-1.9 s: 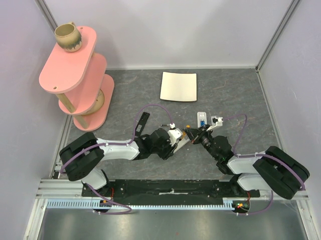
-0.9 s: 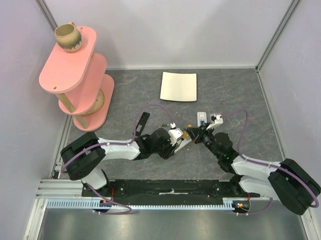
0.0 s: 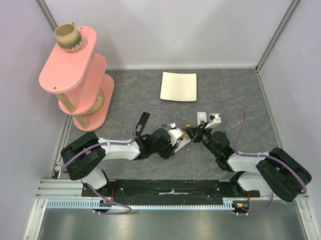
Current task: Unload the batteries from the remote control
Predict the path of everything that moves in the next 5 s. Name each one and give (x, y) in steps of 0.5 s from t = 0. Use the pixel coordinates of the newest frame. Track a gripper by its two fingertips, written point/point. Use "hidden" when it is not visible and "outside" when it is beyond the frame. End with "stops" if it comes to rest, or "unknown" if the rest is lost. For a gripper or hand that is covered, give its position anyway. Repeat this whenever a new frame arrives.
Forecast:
orange-handled screwdriver: (184, 135) (181, 134) (180, 135) (183, 135) (185, 135) (187, 136) (187, 138) (189, 137) (189, 136) (193, 136) (197, 134)
robot's left gripper: (170, 149)/(174, 153) (170, 149)/(174, 153) (171, 148)/(174, 153) (171, 148)/(177, 155) (174, 153)/(180, 160) (172, 158)/(176, 163) (172, 157)/(172, 157) (177, 155)/(178, 156) (176, 154)/(179, 158) (174, 150)/(185, 157) (181, 140)/(192, 148)
robot's right gripper: (185, 127)/(185, 127) (180, 126)/(180, 126) (178, 129)/(179, 129) (183, 128)/(184, 128) (187, 128)/(187, 128) (189, 128)/(189, 128) (189, 130)/(189, 130) (191, 127)/(191, 127) (191, 128)/(192, 128) (195, 127)/(195, 127) (201, 126)/(202, 126)

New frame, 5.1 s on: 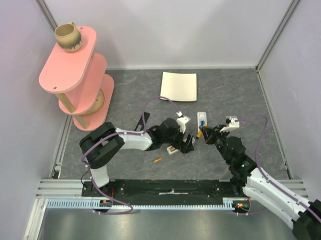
orange-handled screwdriver: (199, 134) (197, 135) (188, 135) (182, 134) (180, 134) (181, 134) (181, 135) (179, 135) (178, 136) (182, 134) (184, 134)
robot's left gripper: (183, 141)/(193, 149) (173, 143)/(182, 153) (168, 146)/(174, 152) (166, 149)/(170, 153) stops
robot's right gripper: (202, 126)/(203, 126) (200, 127)/(200, 127) (190, 127)/(191, 127) (184, 125)/(184, 125) (182, 125)/(183, 125) (183, 126)/(184, 125) (184, 127)/(184, 127) (182, 126)/(183, 126) (178, 129)/(178, 129) (188, 127)/(188, 127) (187, 126)/(188, 126)

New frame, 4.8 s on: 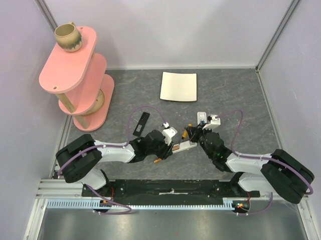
orange battery: (176, 148) (176, 148) (176, 148) (176, 148) (176, 147) (176, 147) (177, 147) (177, 147) (177, 147) (177, 147) (185, 138)
robot's right gripper: (188, 126)/(188, 126) (186, 126)/(186, 126) (184, 127)/(184, 127) (181, 129)/(181, 129) (186, 128)/(186, 128) (188, 128)/(188, 128) (188, 126)/(189, 126) (187, 125)/(187, 125) (186, 125)/(186, 125) (182, 123)/(182, 123) (185, 122)/(185, 122)

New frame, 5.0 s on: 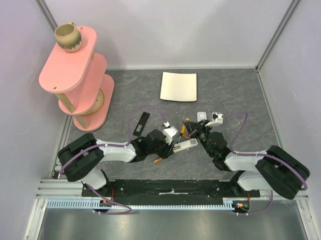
orange-handled screwdriver: (183, 130) (191, 126) (194, 126) (195, 129) (198, 134) (201, 134) (202, 134) (202, 133) (207, 131) (214, 132) (216, 133)
slim white remote control: (184, 145) (177, 144) (175, 139) (176, 138) (177, 138) (177, 137) (174, 134) (166, 128) stops
orange battery: (186, 136) (192, 125) (194, 122) stops
robot's left gripper: (169, 148)/(173, 152) (165, 146)/(169, 149) (150, 131)/(150, 131) (162, 134)/(171, 144) (175, 130)/(182, 143) (180, 129)/(185, 142) (174, 127)/(179, 136) (167, 124)/(171, 127) (177, 116)/(186, 123) (198, 112)/(208, 119) (200, 119)/(210, 126)
robot's right gripper: (185, 120)/(186, 121) (195, 115)/(195, 115) (197, 117)/(198, 117) (197, 120)/(197, 120) (201, 125)/(202, 125) (204, 125)/(204, 125) (204, 125)/(205, 125) (205, 124)/(205, 124) (211, 120)/(211, 120) (218, 121)/(218, 121) (219, 123)/(219, 123)

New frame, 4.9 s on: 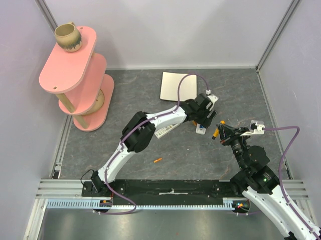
orange-handled screwdriver: (216, 133) (216, 133) (215, 132) (207, 134) (202, 135) (198, 136) (193, 136) (189, 133) (185, 130) (188, 131) (188, 131)
white remote with blue batteries: (203, 124) (205, 127) (188, 147) (182, 150) (182, 149) (183, 147) (183, 143) stops
robot's left gripper: (199, 118)/(209, 125) (204, 124)/(210, 129) (190, 143)/(195, 149) (180, 144)/(185, 152) (169, 147)/(177, 157) (170, 149)/(175, 155) (169, 143)/(177, 151) (171, 145)/(176, 150) stops
robot's right gripper: (219, 123)/(219, 123) (219, 123)/(219, 123) (218, 122)/(218, 122) (207, 124)/(207, 124) (204, 124)/(204, 124) (201, 126)/(201, 126) (195, 125)/(195, 125) (187, 122)/(188, 122) (185, 119)/(186, 119) (188, 121)/(188, 121) (189, 120)/(190, 120)

